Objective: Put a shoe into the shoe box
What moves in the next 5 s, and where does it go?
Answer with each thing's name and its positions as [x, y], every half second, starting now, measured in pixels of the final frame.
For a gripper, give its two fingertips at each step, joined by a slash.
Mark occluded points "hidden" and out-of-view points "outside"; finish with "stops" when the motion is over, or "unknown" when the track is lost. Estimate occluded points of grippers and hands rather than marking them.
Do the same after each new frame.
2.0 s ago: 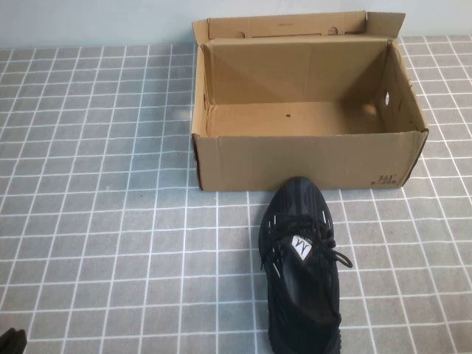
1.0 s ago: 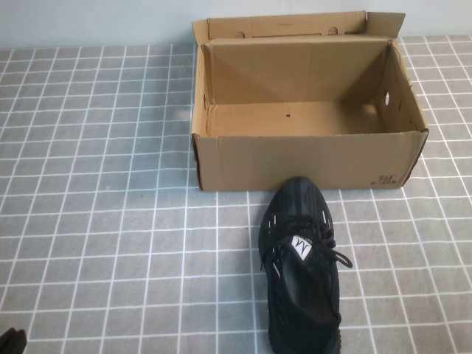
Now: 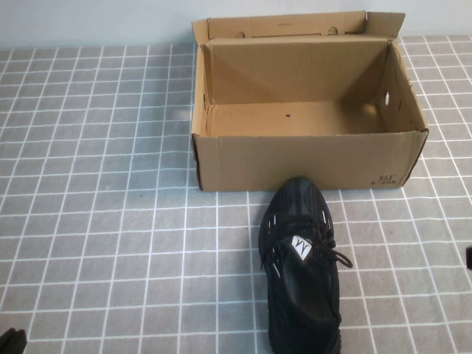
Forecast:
black sneaker: [301, 269] [301, 269] [302, 269] [305, 270] [315, 271] [319, 271] [320, 271] [331, 274] [336, 259] [317, 232] [278, 184]
robot's left gripper: [15, 338]/[15, 338] [15, 338]/[15, 338] [15, 338]/[15, 338] [15, 338]/[15, 338] [15, 338]/[15, 338] [15, 338]/[15, 338] [15, 338]/[15, 338] [15, 338]/[15, 338] [15, 338]/[15, 338] [14, 332]/[14, 332] outside
robot's right gripper: [471, 266]/[471, 266] [355, 253]/[355, 253] [283, 268]/[302, 235] [307, 243]/[326, 208] [306, 248]/[331, 216] [314, 256]/[330, 220] [322, 244]/[331, 220] [335, 231]/[336, 229] [334, 198]/[335, 197] [315, 173]/[316, 171] [268, 121]/[269, 120]

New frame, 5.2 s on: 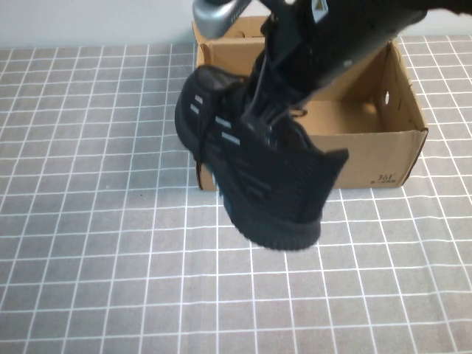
black sneaker: [258, 159] [285, 122] [301, 100] [303, 98] [301, 86] [294, 73] [293, 76] [296, 82] [292, 88] [282, 97] [277, 98]
robot's left gripper: outside [91, 150]/[91, 150] [261, 91]/[267, 97] [295, 85]/[337, 137] [286, 66]/[332, 112] [271, 59]/[315, 99] [254, 49]/[297, 90] [260, 64]/[300, 105] [262, 79]/[283, 100] [264, 83]/[275, 95] [264, 95]/[266, 97]
robot's right gripper: [259, 96]/[260, 95] [303, 41]/[304, 40] [312, 44]/[313, 43] [313, 48]/[315, 48] [305, 34]/[306, 33] [306, 24]/[307, 23] [307, 35]/[308, 35] [307, 44]/[308, 44] [305, 48]/[307, 48] [305, 51]/[307, 51] [297, 48]/[323, 40]

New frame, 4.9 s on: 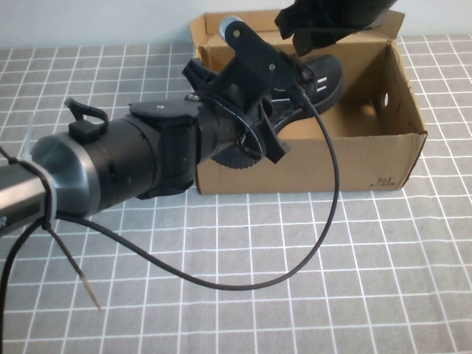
black sneaker: [274, 105] [288, 71] [314, 72] [304, 88] [301, 96] [297, 95] [299, 76] [301, 77] [295, 103] [287, 112] [287, 112]
robot's left gripper: [263, 94]/[266, 97] [276, 55]/[278, 57] [277, 48]/[279, 50] [278, 63]/[279, 65] [278, 72]/[279, 74] [277, 61]/[277, 63] [279, 53]/[280, 56] [283, 54]/[284, 56] [279, 77]/[280, 79] [265, 60]/[277, 76] [240, 65]/[259, 69]
robot's right gripper: [296, 51]/[320, 43] outside outside outside outside outside outside outside outside outside outside

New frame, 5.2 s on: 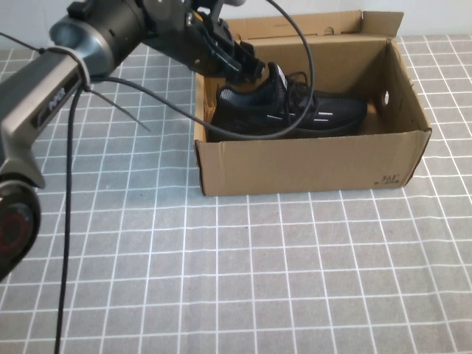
black sneaker: [286, 112] [286, 112] [286, 112] [286, 112] [286, 112] [286, 112] [286, 112] [286, 112] [287, 113] [293, 105] [299, 90]
robot's left gripper: [234, 65]/[254, 73] [227, 67]/[246, 75] [260, 68]/[280, 71] [272, 69]/[293, 70] [277, 72]/[297, 74] [276, 70]/[295, 73] [277, 71]/[296, 73] [277, 79]/[295, 81] [294, 82]/[294, 82] [292, 72]/[292, 72] [302, 51]/[302, 51]

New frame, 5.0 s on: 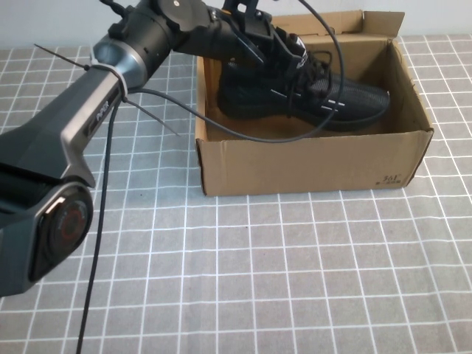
black sneaker: [299, 90] [292, 81] [291, 70] [290, 68] [289, 74] [287, 87] [286, 94] [285, 102] [285, 108] stops
robot's left gripper: [302, 51]/[302, 51] [295, 38]/[295, 38] [290, 19]/[290, 19] [287, 19]/[287, 19] [287, 22]/[287, 22] [287, 36]/[287, 36] [262, 20]/[285, 27] outside outside [9, 143]/[9, 143] [43, 296]/[43, 296]

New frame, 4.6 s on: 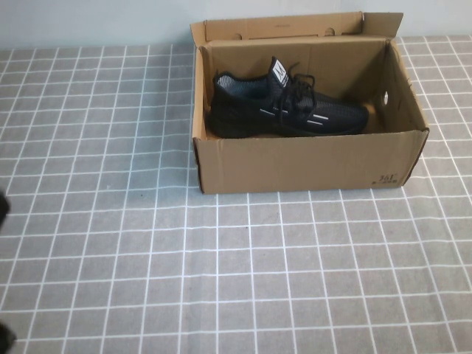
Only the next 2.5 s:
robot's left gripper: outside [50, 310]/[50, 310] [55, 316]/[55, 316] stops

